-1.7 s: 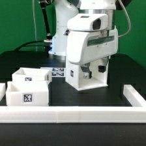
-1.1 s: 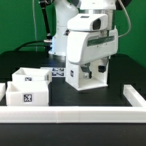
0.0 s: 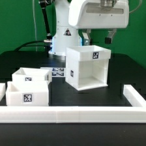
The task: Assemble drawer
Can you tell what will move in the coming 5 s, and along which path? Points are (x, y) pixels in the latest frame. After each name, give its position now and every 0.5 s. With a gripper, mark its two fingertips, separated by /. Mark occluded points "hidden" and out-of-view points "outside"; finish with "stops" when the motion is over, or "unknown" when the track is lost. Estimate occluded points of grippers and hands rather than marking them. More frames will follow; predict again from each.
white drawer housing: (87, 67) (87, 67) (87, 67) (87, 67) (86, 68) (86, 71) (86, 74) (85, 80) (85, 79) (87, 80) (88, 78)
robot gripper: (88, 46)/(108, 44) (90, 48)/(108, 47) (93, 50)/(108, 49) (97, 51)/(104, 51) (99, 53)/(102, 52) (100, 55)/(103, 54) (101, 57)/(104, 56) (101, 61)/(104, 60) (101, 61)/(105, 61) (105, 62)/(110, 63) (107, 63)/(111, 65)

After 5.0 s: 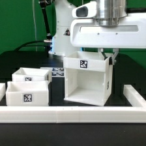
white drawer housing: (88, 78) (96, 78) (103, 78) (111, 78) (115, 80) (119, 83) (117, 83) stops
robot gripper: (107, 63)/(111, 65) (109, 65)/(113, 66) (112, 66)/(115, 68) (114, 68)/(117, 70) (120, 71)/(123, 74) (125, 74)/(128, 77) (120, 70)/(131, 77) (106, 57)/(129, 63) (92, 55)/(120, 58) (79, 54)/(111, 55) (67, 55)/(101, 55)

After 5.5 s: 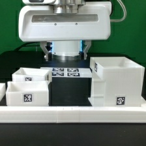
white drawer with knob: (28, 95) (28, 95) (28, 95) (28, 95) (28, 95) (28, 95) (28, 94) (28, 90) (32, 88) (37, 86) (44, 86)
robot gripper: (49, 61)/(82, 60) (39, 66)/(71, 64) (28, 77)/(57, 76) (31, 87)/(59, 85) (32, 93)/(59, 92) (37, 94)/(55, 93) (44, 93)/(49, 93) (44, 89)/(49, 88) (45, 86)/(50, 85) (48, 84)/(52, 83) (49, 84)/(52, 83)

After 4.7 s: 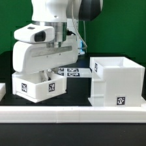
white drawer housing: (117, 83) (117, 83) (117, 83) (117, 83) (117, 83) (117, 83) (118, 83) (118, 83) (119, 83) stops
white drawer with knob: (39, 86) (48, 87) (56, 88) (66, 90) (75, 92) (80, 93) (82, 94) (82, 95) (81, 96) stops
robot gripper: (48, 84)/(52, 82) (49, 85)/(52, 83) (51, 86)/(52, 84) (57, 88)/(58, 86) (66, 90)/(66, 88) (70, 91)/(70, 88) (72, 92)/(72, 89) (73, 93)/(73, 90) (73, 94)/(73, 91) stops

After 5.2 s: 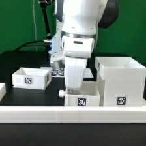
white drawer with knob: (81, 97) (84, 96) (85, 98) (85, 98) (85, 98) (85, 98) (85, 97) (85, 97) (86, 97) (88, 98) (88, 98)
robot gripper: (73, 94)/(73, 92) (74, 94)/(74, 91) (74, 95)/(73, 93) (75, 95)/(75, 93) (75, 96)/(75, 93) (75, 96)/(75, 93) (75, 95)/(75, 93) (75, 95)/(75, 92) (75, 95)/(74, 92) (77, 95)/(76, 93) (79, 96)/(78, 93)

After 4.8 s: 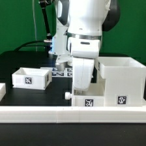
white drawer with knob: (89, 98) (88, 99) (88, 99) (88, 99) (88, 99) (91, 99) (92, 99) (94, 99) (98, 99) (99, 99) (101, 99)
robot gripper: (78, 96)/(78, 94) (79, 97)/(78, 91) (79, 94)/(77, 83) (70, 87)/(70, 77) (63, 93)/(65, 82) (68, 101)/(69, 90) (71, 102)/(71, 90) (73, 102)/(72, 90) (77, 103)/(74, 91) (79, 103)/(76, 91) (80, 103)/(78, 92)

